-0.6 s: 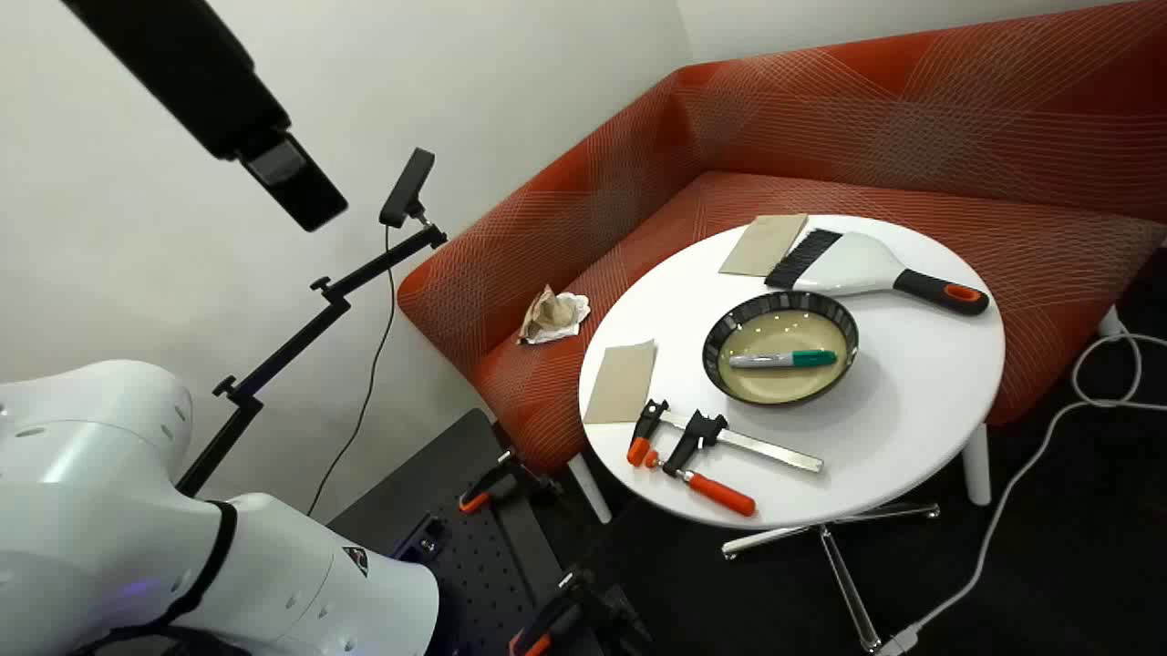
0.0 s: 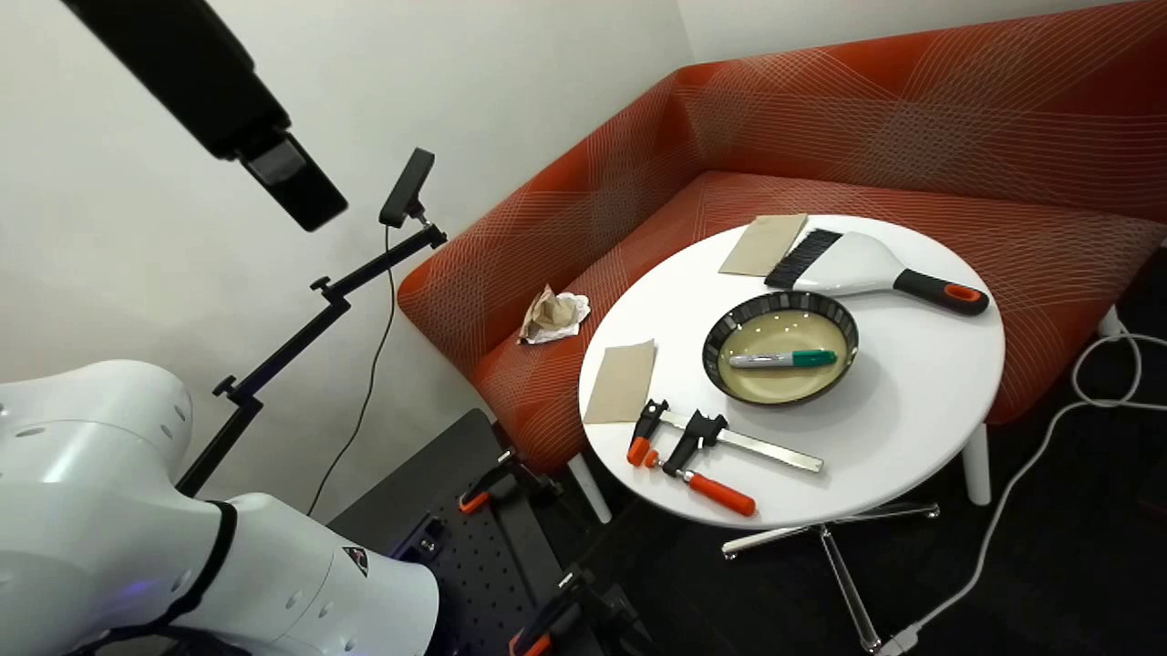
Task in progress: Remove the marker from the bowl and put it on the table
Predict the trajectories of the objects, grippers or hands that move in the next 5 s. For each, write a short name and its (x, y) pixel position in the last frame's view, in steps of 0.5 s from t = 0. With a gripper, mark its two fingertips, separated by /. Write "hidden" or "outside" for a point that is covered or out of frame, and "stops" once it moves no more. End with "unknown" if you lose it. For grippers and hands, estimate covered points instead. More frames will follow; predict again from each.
gripper: (334, 211)/(293, 163) (363, 210)/(324, 163) (499, 215)/(475, 168) (573, 255)/(560, 208) (625, 276)/(614, 226) (625, 274)/(614, 225) (665, 284)/(662, 232) (722, 325)/(723, 274) (749, 353)/(748, 306) (767, 365)/(765, 319) (781, 375)/(779, 328)

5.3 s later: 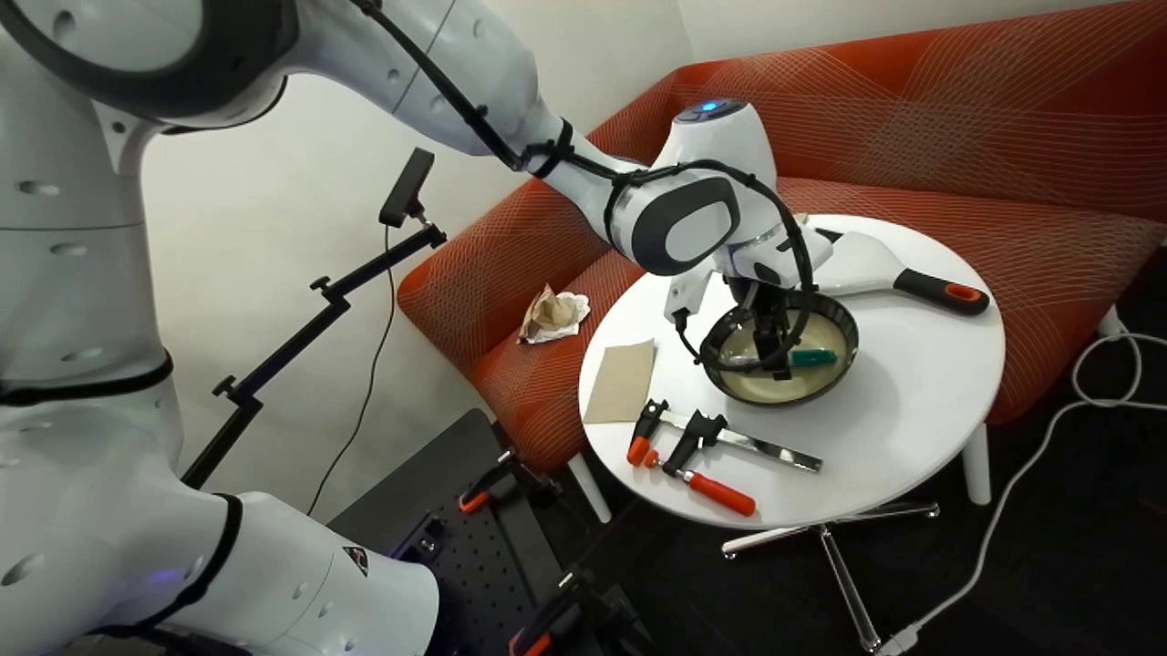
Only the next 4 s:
green-capped marker: (782, 359) (782, 359) (783, 359) (773, 351) (719, 303) (668, 260) (657, 273) (659, 290) (680, 308)
gripper: (786, 377)/(783, 331) (791, 383)/(789, 342) (795, 372)/(794, 357) (796, 366)/(795, 353) (751, 298)/(749, 286) (681, 261)/(677, 252) (648, 274)/(643, 267) (670, 289)/(665, 282) (683, 287)/(670, 271)

